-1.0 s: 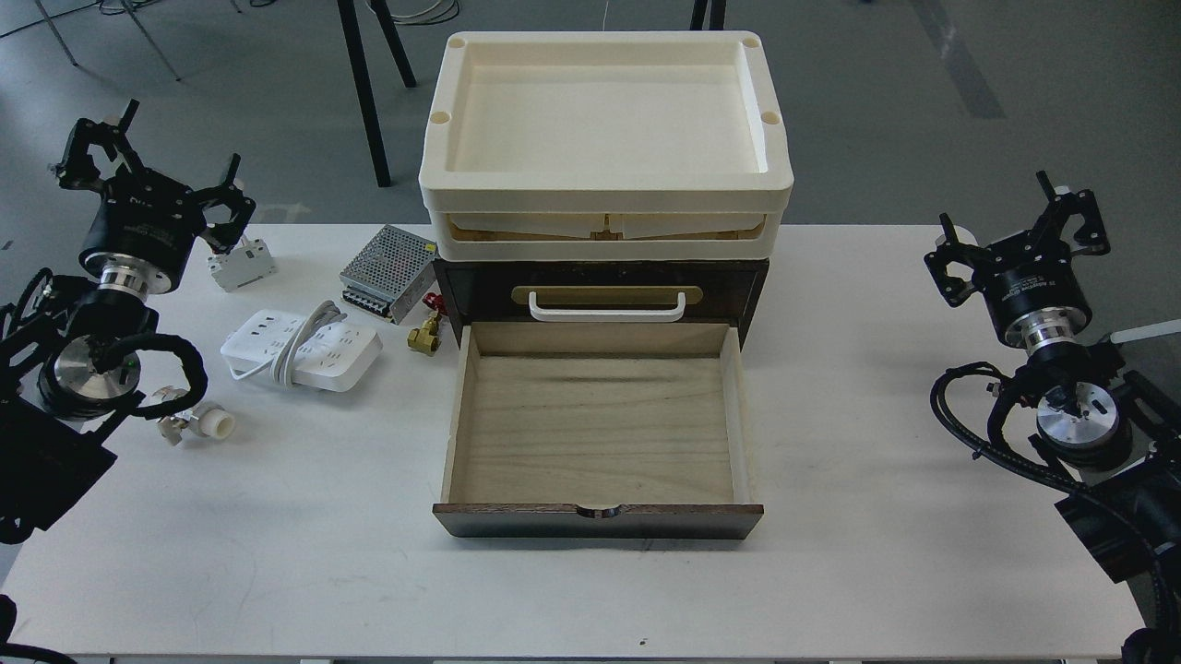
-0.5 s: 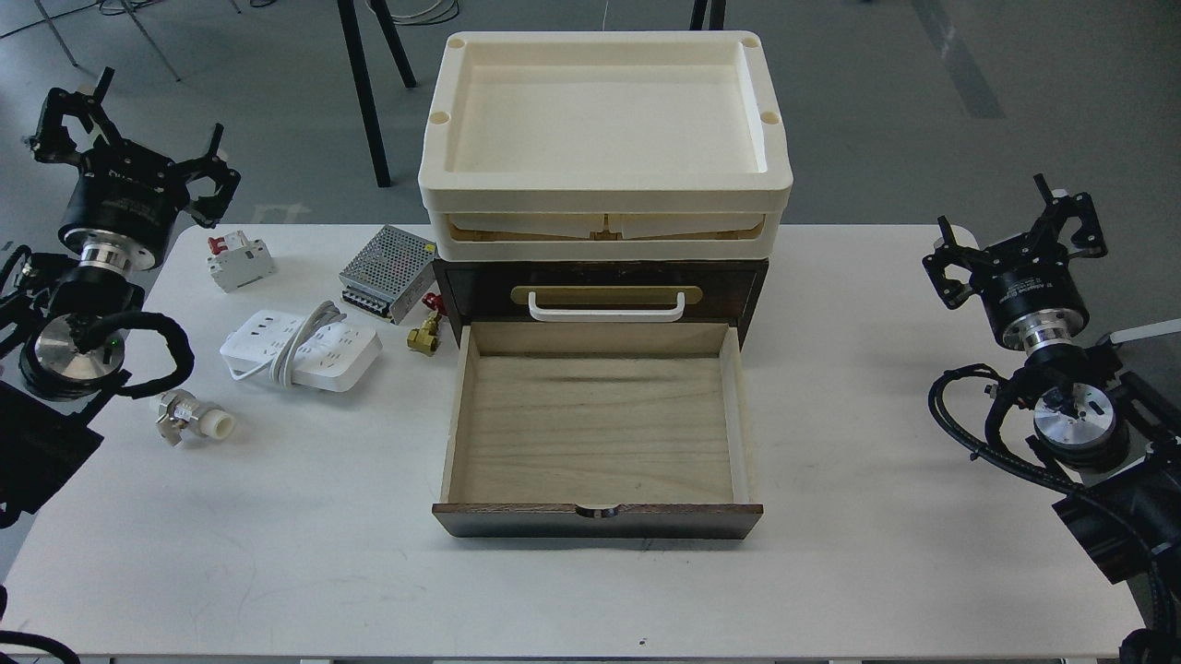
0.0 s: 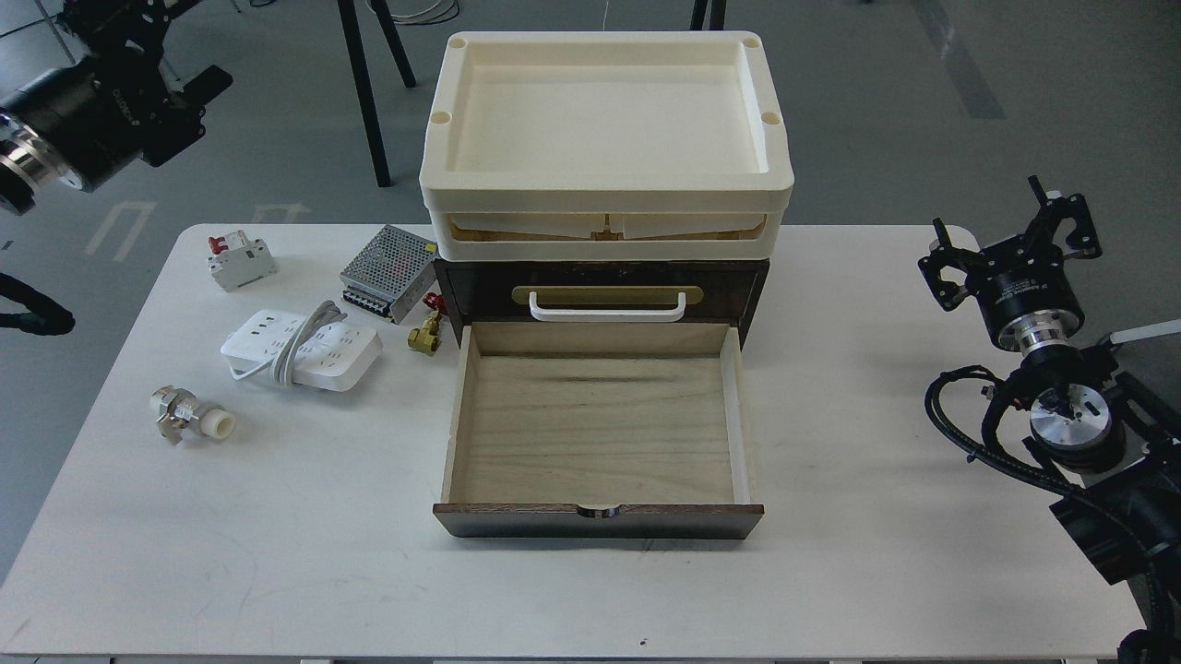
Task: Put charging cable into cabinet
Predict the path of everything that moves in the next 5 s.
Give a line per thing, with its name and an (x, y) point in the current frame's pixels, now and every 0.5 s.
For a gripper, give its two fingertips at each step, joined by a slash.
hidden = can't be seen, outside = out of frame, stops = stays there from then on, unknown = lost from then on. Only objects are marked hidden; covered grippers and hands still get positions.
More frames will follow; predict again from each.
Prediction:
white power strip with coiled cable: (301, 349) (301, 349) (301, 349) (300, 347) (297, 341) (417, 208) (537, 75) (689, 83) (665, 349) (623, 432) (587, 398)
robot's left gripper: outside/(215, 72) (325, 219)/(265, 213) (325, 322)/(282, 302) (307, 332)/(282, 320) (290, 327)/(284, 324) (195, 166)/(189, 166) outside (753, 96)/(748, 91) (706, 401)/(703, 393) (630, 401)/(626, 394) (589, 382)/(581, 369)

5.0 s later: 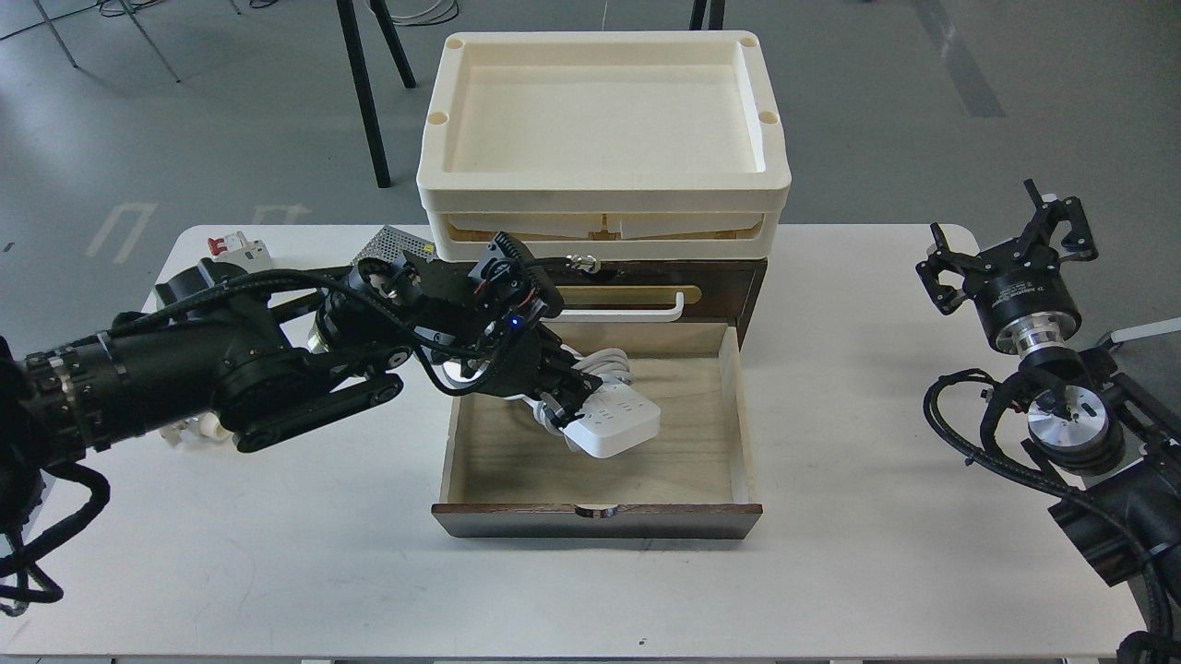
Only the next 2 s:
white power strip with coiled cable: (587, 398) (574, 430) stops
robot's left gripper: (589, 382)/(581, 369) (627, 373)/(588, 327) outside outside unknown

